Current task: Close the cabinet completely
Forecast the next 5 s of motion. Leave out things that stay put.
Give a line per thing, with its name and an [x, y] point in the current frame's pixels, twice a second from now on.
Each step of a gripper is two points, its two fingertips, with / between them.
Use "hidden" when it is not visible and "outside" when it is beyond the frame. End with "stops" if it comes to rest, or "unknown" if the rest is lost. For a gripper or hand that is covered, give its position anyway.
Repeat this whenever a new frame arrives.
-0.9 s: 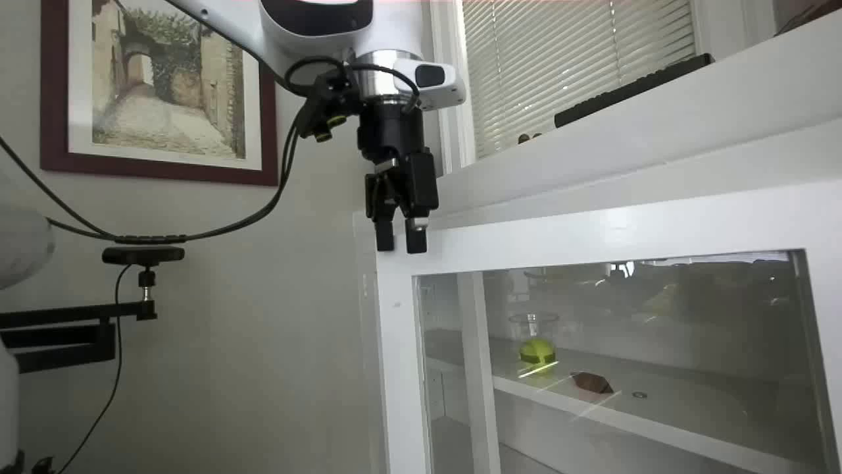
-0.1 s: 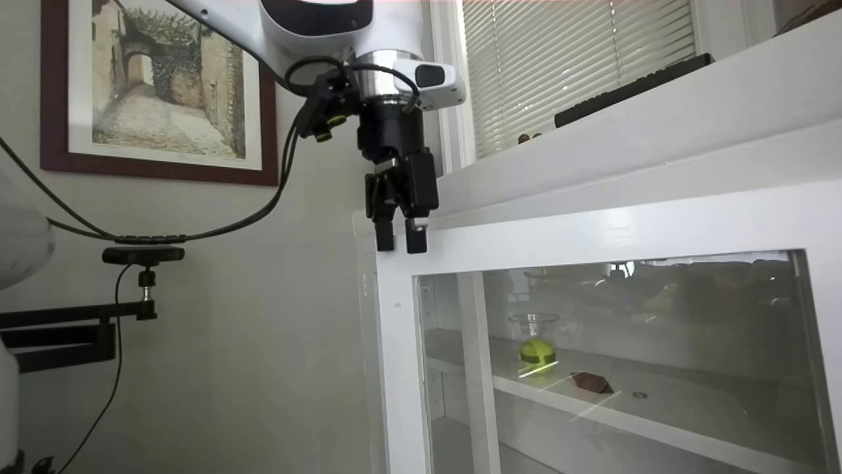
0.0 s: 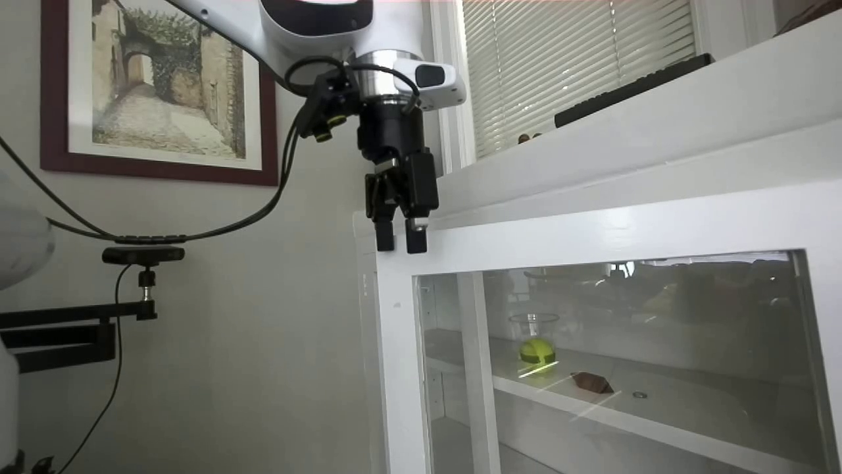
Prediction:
white-framed glass cabinet door: [616, 342] [616, 342] [616, 342] [623, 342] [636, 342] [647, 342] [659, 342] stops
gripper: [417, 253]/[388, 252] [417, 253]/[387, 252] [432, 269]/[382, 268] [461, 264]/[404, 271] [481, 260]/[429, 268] [494, 259]/[448, 264] [513, 257]/[470, 261] [510, 285]/[472, 282] [431, 291]/[408, 285] [390, 235]/[374, 238] [395, 192]/[376, 198]

